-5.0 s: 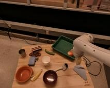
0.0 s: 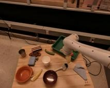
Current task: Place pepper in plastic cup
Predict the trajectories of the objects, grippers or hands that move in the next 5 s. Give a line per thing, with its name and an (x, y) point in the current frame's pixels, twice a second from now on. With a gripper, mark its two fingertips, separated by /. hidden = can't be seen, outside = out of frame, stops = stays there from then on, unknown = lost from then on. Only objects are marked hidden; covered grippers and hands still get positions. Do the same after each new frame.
robot's right gripper: (68, 63)/(61, 51) (69, 63)/(62, 51) (69, 63)/(62, 51) (68, 61)/(62, 52) (66, 57)/(60, 48) (64, 55)/(58, 48) (62, 54)/(55, 48) (60, 54)/(53, 48) stops

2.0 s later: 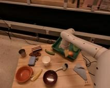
green plastic tray: (67, 48) (67, 48) (67, 48) (66, 48) (66, 48) (66, 48) (66, 48) (66, 48) (68, 48) (69, 48) (69, 48)
orange round fruit: (71, 54) (71, 54) (71, 53) (70, 53) (70, 53) (70, 53) (70, 53) (71, 53) (72, 53) (73, 54) (74, 53)
robot's right gripper: (66, 57)/(60, 48) (64, 55)/(58, 48) (62, 54)/(55, 48) (60, 54)/(53, 48) (59, 54)/(52, 48) (59, 54)/(52, 48) (59, 54)/(52, 48) (59, 53)/(52, 47) (57, 49)/(49, 42) (56, 49)/(49, 42) (56, 52)/(51, 45)

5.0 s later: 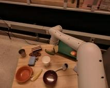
robot's right gripper: (56, 52)/(51, 45) (55, 53)/(50, 46) (54, 54)/(49, 47) (53, 56)/(49, 49) (54, 56)/(50, 48) (54, 57)/(49, 49) (53, 57)/(50, 49) (53, 57)/(49, 50) (51, 55)/(50, 52) (51, 54)/(50, 53) (51, 52)/(51, 52)

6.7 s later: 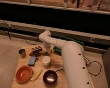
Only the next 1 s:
green pepper: (47, 53) (47, 51) (49, 49)
robot's right gripper: (49, 53)/(49, 52) (49, 52)/(49, 51) (50, 49)/(50, 49)

